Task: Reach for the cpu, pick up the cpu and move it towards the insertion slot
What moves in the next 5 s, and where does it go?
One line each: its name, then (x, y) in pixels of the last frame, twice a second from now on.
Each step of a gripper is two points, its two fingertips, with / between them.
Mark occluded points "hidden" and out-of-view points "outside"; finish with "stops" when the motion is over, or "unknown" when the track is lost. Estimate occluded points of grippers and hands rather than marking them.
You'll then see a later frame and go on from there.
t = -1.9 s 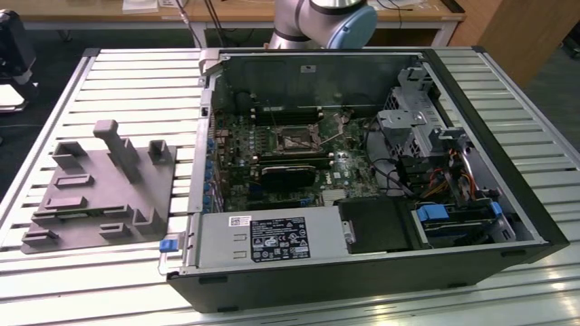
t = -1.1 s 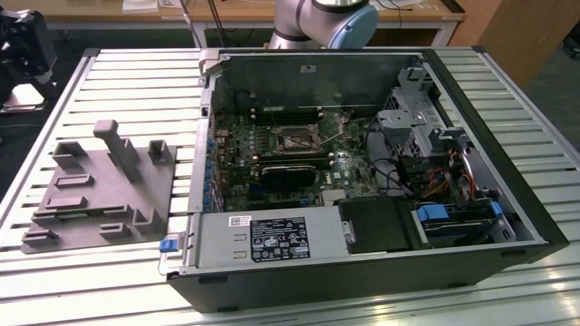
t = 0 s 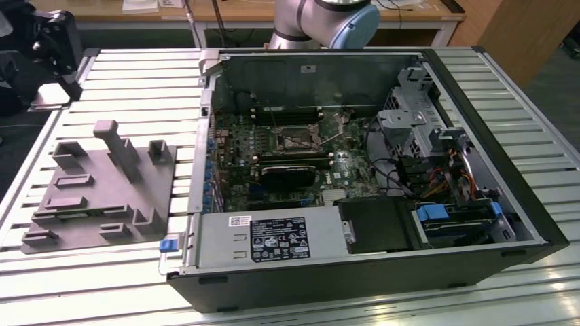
square silver CPU: (51, 96) (62, 95) (71, 95) (80, 95) (87, 95) (95, 94) (103, 94) (111, 93) (120, 93) (130, 93) (141, 93)
black two-finger gripper: (32, 104)/(77, 99) (43, 103)/(87, 98) (52, 102)/(95, 98) (61, 101)/(103, 98) (69, 101)/(111, 98) (76, 100)/(119, 97) (84, 100)/(127, 97) (92, 100)/(135, 97) (101, 100)/(143, 97) (111, 100)/(153, 96) (122, 99)/(163, 96)

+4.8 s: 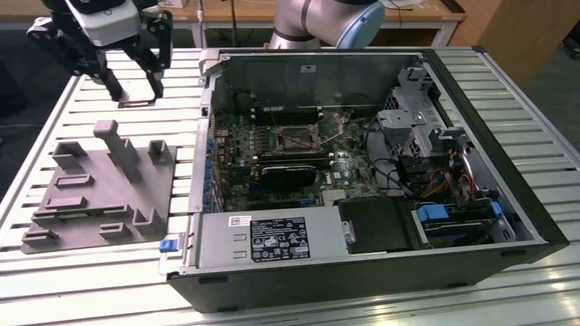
square silver CPU: (136, 93) (148, 93) (160, 92) (173, 92) (186, 91) (200, 91) (215, 91) (228, 90) (241, 90) (253, 90) (266, 89)
black two-finger gripper: (117, 100)/(159, 96) (129, 99)/(170, 96) (141, 99)/(183, 96) (154, 98)/(195, 95) (167, 98)/(208, 94) (181, 97)/(221, 94) (196, 97)/(235, 93) (209, 96)/(248, 93) (222, 96)/(260, 93) (235, 95)/(273, 93) (248, 95)/(286, 92)

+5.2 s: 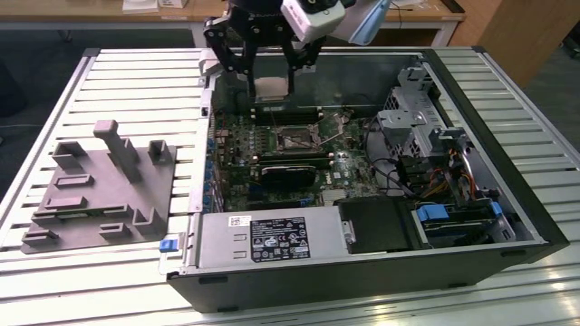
square silver CPU: (271, 89) (283, 89) (289, 91) (291, 95) (296, 99) (300, 101) (302, 99) (304, 96) (304, 91) (304, 88) (304, 85)
black two-finger gripper: (253, 95)/(291, 91) (265, 95)/(303, 91) (271, 97)/(309, 94) (274, 101)/(311, 98) (278, 105)/(314, 102) (283, 107)/(319, 104) (286, 105)/(320, 102) (288, 102)/(321, 100) (289, 97)/(320, 95) (289, 93)/(320, 90) (290, 90)/(320, 88)

